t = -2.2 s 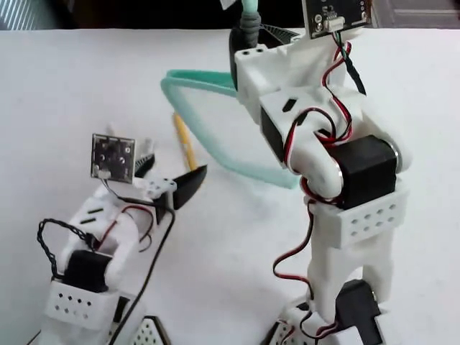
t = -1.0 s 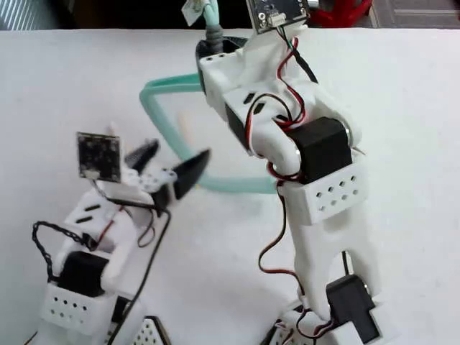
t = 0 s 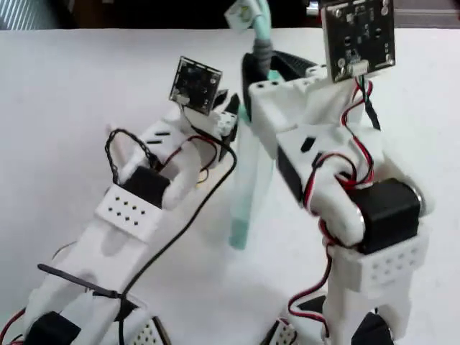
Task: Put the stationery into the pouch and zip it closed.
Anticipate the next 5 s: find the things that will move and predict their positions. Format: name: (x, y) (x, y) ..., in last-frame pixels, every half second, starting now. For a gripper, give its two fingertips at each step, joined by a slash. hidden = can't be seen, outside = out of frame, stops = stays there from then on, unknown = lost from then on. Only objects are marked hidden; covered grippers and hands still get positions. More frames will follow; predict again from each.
clear pouch with teal trim: (255, 155) (254, 144) (254, 137) (256, 132) (258, 135) (247, 136) (218, 124) (189, 113) (171, 106) stops
left gripper: (228, 90)/(237, 93) (224, 90)/(243, 98) (233, 115)/(259, 129) (236, 124)/(265, 138) (238, 125)/(267, 135) (227, 133)/(255, 144) (180, 129)/(206, 136) (133, 126)/(157, 127) (110, 118)/(144, 121) (118, 104)/(160, 114) (122, 90)/(163, 105)
right gripper: (253, 53)/(271, 51) (255, 33)/(272, 31) (254, 28)/(270, 26) (253, 28)/(268, 27) (249, 33)/(266, 31) (246, 48)/(262, 45) (247, 80)/(263, 75) (248, 111)/(263, 106) (247, 140)/(262, 134) (246, 152)/(261, 145) (245, 156)/(260, 150)

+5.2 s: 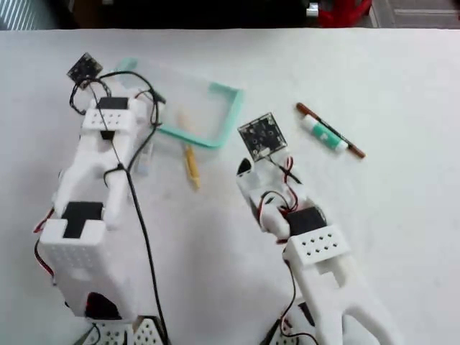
clear pouch with teal trim: (172, 104) (172, 104) (174, 103) (177, 98) (179, 92) (180, 88) (167, 85) (139, 90) (158, 132) (210, 193) (231, 218)
yellow pen: (188, 150) (188, 150) (188, 150) (188, 150) (188, 150) (188, 150) (188, 150) (174, 155) (165, 157) stops
left gripper: (124, 85)/(165, 101) (128, 89)/(166, 107) (133, 91)/(165, 106) (136, 86)/(151, 95) (137, 79)/(144, 85) (138, 76)/(144, 81) (123, 58)/(130, 62) (106, 25)/(114, 28) (137, 30)/(146, 32) (196, 61)/(204, 64) (210, 91)/(221, 95)
right gripper: (245, 158)/(260, 152) (245, 158)/(260, 152) (245, 158)/(260, 152) (245, 158)/(260, 152) (245, 158)/(260, 152) (245, 158)/(260, 152) (245, 159)/(260, 152) (245, 158)/(260, 152) (278, 148)/(292, 144) (332, 133)/(344, 134) (343, 134)/(356, 136)

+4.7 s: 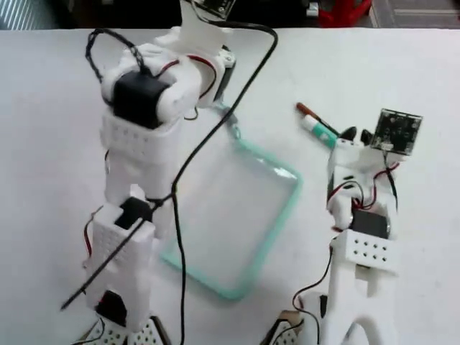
left gripper: (219, 74)/(228, 76) (204, 101)/(216, 107) (188, 129)/(204, 138) (162, 144)/(178, 149) (160, 151)/(175, 156) (152, 162)/(170, 167) (173, 198)/(195, 211) (179, 219)/(198, 235) (175, 231)/(188, 246) (171, 233)/(182, 244) (167, 234)/(176, 242)
right gripper: (354, 127)/(365, 129) (335, 139)/(349, 140) (317, 151)/(334, 150) (309, 153)/(326, 151) (270, 153)/(282, 144) (261, 132)/(273, 124) (255, 138)/(267, 132) (252, 142)/(264, 136) (252, 145)/(263, 139) (250, 151)/(261, 143) (249, 156)/(258, 147)

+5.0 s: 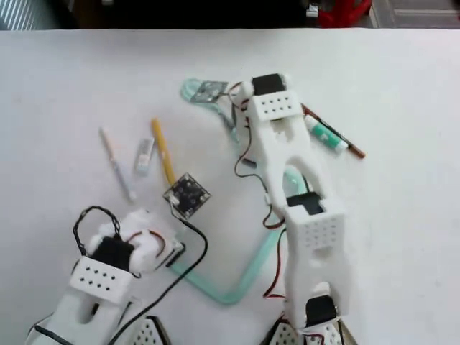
clear pouch with teal trim: (232, 219) (232, 219) (231, 222) (226, 228) (221, 229) (218, 226) (217, 226) (217, 226) (218, 223) (218, 219) (218, 218)
left gripper: (167, 234)/(176, 242) (167, 234)/(176, 242) (167, 234)/(176, 242) (167, 234)/(176, 242) (165, 229)/(175, 238) (162, 221)/(174, 231) (144, 207)/(168, 215) stops
right gripper: (249, 156)/(258, 147) (250, 159)/(257, 150) (253, 162)/(259, 154) (257, 163)/(261, 155) (247, 149)/(252, 139) (241, 137)/(248, 125) (234, 156)/(244, 147) (230, 161)/(239, 153) (230, 148)/(242, 142) (231, 131)/(245, 127) (237, 128)/(250, 124)

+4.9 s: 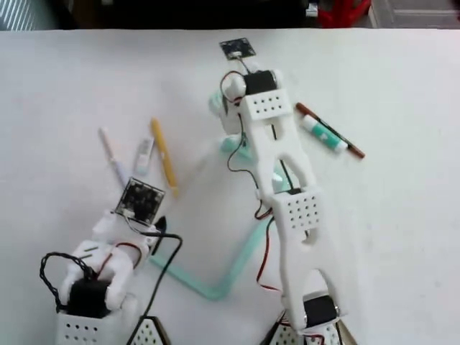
clear pouch with teal trim: (218, 218) (218, 218) (223, 212) (201, 192) (209, 163) (217, 181) (223, 147) (147, 164) (185, 170) (164, 172) (140, 137)
left gripper: (142, 206)/(165, 216) (139, 206)/(161, 215) (147, 199)/(175, 211) (158, 168)/(196, 188) (163, 144)/(199, 157) (177, 163)/(209, 180) (179, 180)/(216, 206) (170, 158)/(211, 184) (142, 153)/(186, 167) (175, 166)/(215, 188) (158, 149)/(200, 171)
right gripper: (236, 127)/(251, 123) (240, 133)/(249, 130) (234, 79)/(243, 75) (161, 68)/(173, 59) (160, 78)/(174, 66) (155, 81)/(169, 70) (172, 47)/(187, 40) (140, 93)/(159, 79) (160, 97)/(177, 84) (157, 89)/(175, 76) (134, 98)/(151, 84)

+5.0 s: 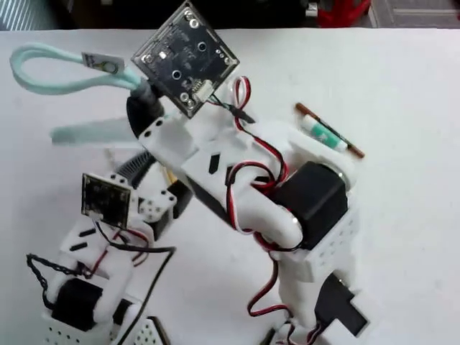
clear pouch with teal trim: (140, 137) (157, 144) (173, 163) (180, 178) (181, 178) (192, 177) (207, 173) (200, 159) (198, 167) (200, 175) (197, 171)
left gripper: (158, 149)/(200, 171) (168, 157)/(207, 181) (159, 168)/(195, 188) (148, 180)/(176, 209) (163, 180)/(188, 213) (172, 186)/(201, 219) (177, 180)/(205, 210) (169, 162)/(195, 179) (171, 171)/(194, 177) (175, 177)/(195, 185) (170, 175)/(191, 180)
right gripper: (134, 98)/(151, 84) (143, 111)/(159, 97) (149, 122)/(164, 109) (156, 134)/(171, 121) (163, 146)/(179, 134) (157, 170)/(173, 158) (160, 170)/(177, 157) (177, 135)/(193, 123) (208, 82)/(223, 71) (232, 56)/(245, 49) (236, 66)/(248, 61)

